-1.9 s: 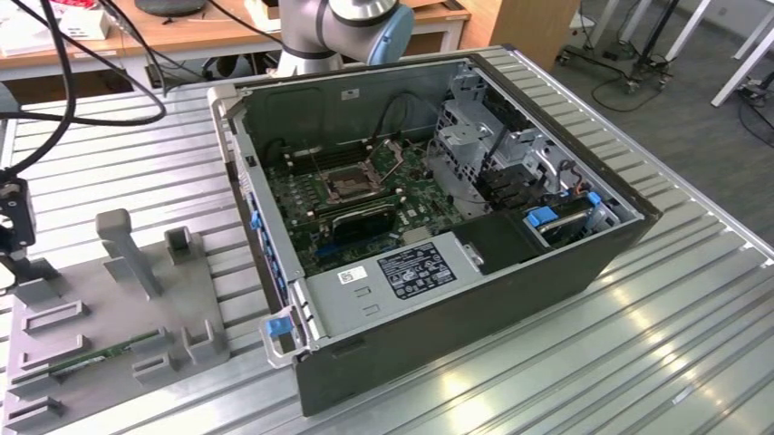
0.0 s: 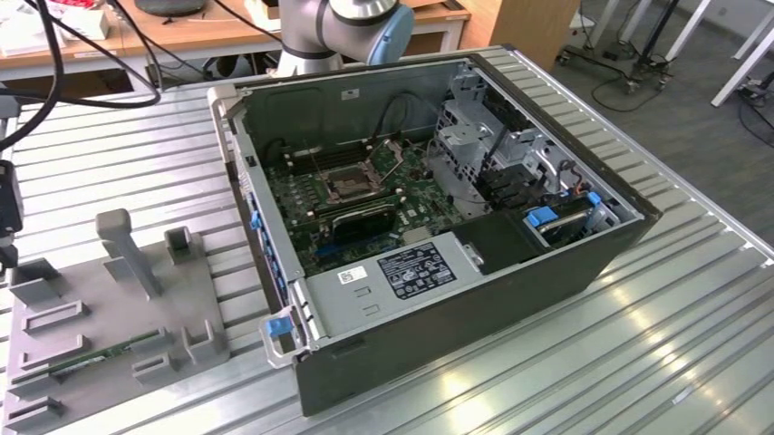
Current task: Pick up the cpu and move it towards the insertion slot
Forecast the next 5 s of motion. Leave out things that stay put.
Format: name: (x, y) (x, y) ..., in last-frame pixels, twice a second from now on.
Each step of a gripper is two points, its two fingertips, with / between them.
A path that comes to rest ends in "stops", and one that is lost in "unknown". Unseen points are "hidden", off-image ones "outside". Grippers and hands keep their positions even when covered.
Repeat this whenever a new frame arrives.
black two-finger gripper: (0, 280)/(11, 265) (0, 277)/(8, 261) (0, 273)/(6, 257) (0, 269)/(3, 253) (0, 265)/(1, 250) (0, 261)/(0, 246) (0, 258)/(0, 242) (0, 255)/(0, 239) outside outside outside

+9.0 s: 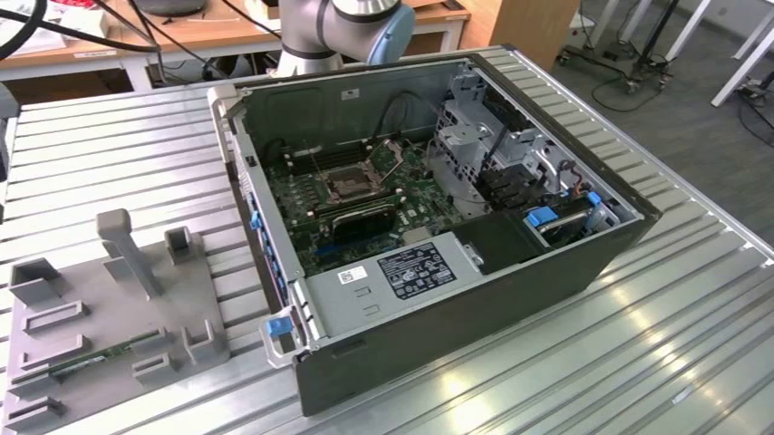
square silver CPU chip: hidden hidden hidden hidden hidden (11, 211) (22, 209) (33, 207) (45, 205) (58, 202) (71, 199)
black two-finger gripper: (0, 242)/(0, 226) (0, 237)/(5, 221) (0, 233)/(13, 218) (0, 230)/(24, 215) (0, 227)/(36, 212) (1, 224)/(47, 210) (4, 222)/(59, 207) (8, 220)/(71, 205) (11, 218)/(82, 202) (25, 215)/(96, 199) (38, 212)/(108, 197)

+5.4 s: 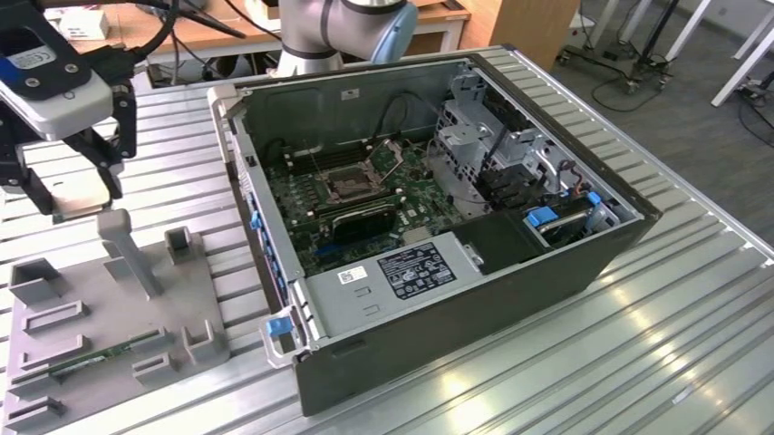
square silver CPU chip: (80, 197) (92, 194) (104, 191) (116, 189) (128, 186) (139, 184) (150, 182) (160, 180) (170, 177) (176, 176) (178, 175)
black two-finger gripper: (46, 210)/(116, 195) (59, 207)/(127, 192) (72, 205)/(139, 190) (85, 202)/(150, 188) (98, 200)/(161, 185) (109, 197)/(171, 183) (120, 195)/(181, 181) (130, 193)/(191, 179) (141, 191)/(200, 177) (147, 189)/(206, 176) (150, 188)/(208, 175)

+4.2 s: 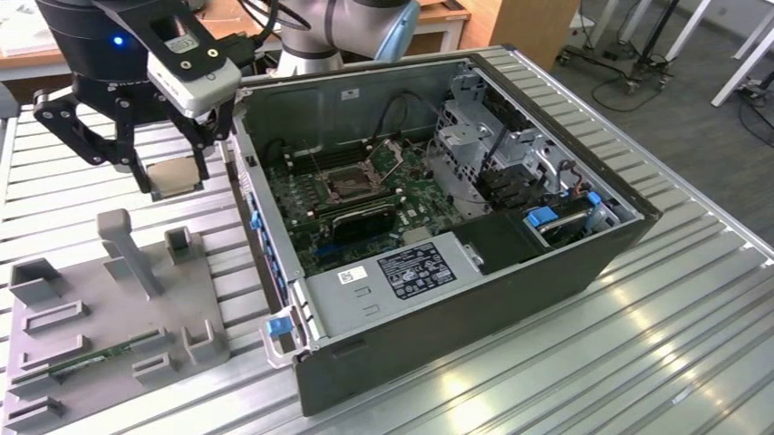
square silver CPU chip: (174, 176) (177, 176) (179, 175) (181, 174) (188, 173) (194, 172) (201, 170) (210, 169) (220, 167) (230, 166) (239, 163)
black two-finger gripper: (145, 190)/(204, 176) (148, 189)/(207, 176) (151, 188)/(209, 175) (154, 187)/(212, 174) (161, 186)/(218, 173) (168, 184)/(225, 172) (175, 182)/(231, 170) (185, 181)/(239, 168) (195, 179)/(249, 166) (204, 176)/(258, 164) (214, 175)/(267, 162)

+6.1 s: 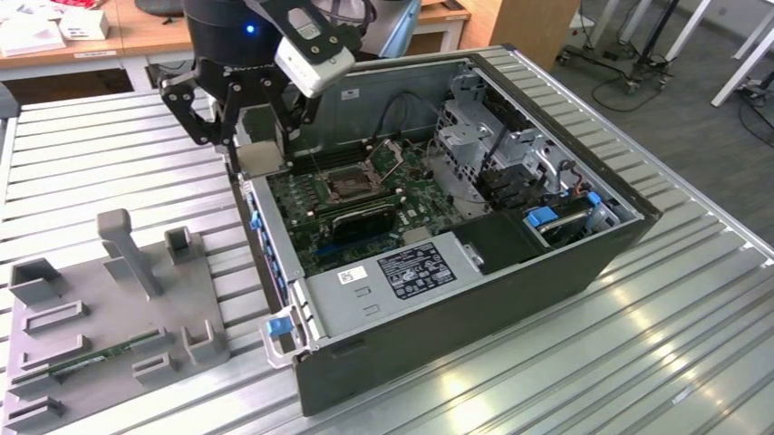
square silver CPU chip: (260, 158) (267, 157) (275, 156) (282, 154) (287, 153) (291, 152) (294, 152) (298, 151) (301, 151) stops
black two-finger gripper: (236, 170)/(287, 158) (244, 168)/(294, 156) (252, 166)/(301, 154) (259, 165)/(308, 153) (265, 164)/(313, 152) (268, 163)/(316, 151) (272, 163)/(320, 150) (276, 162)/(323, 149) (279, 161)/(326, 148) stops

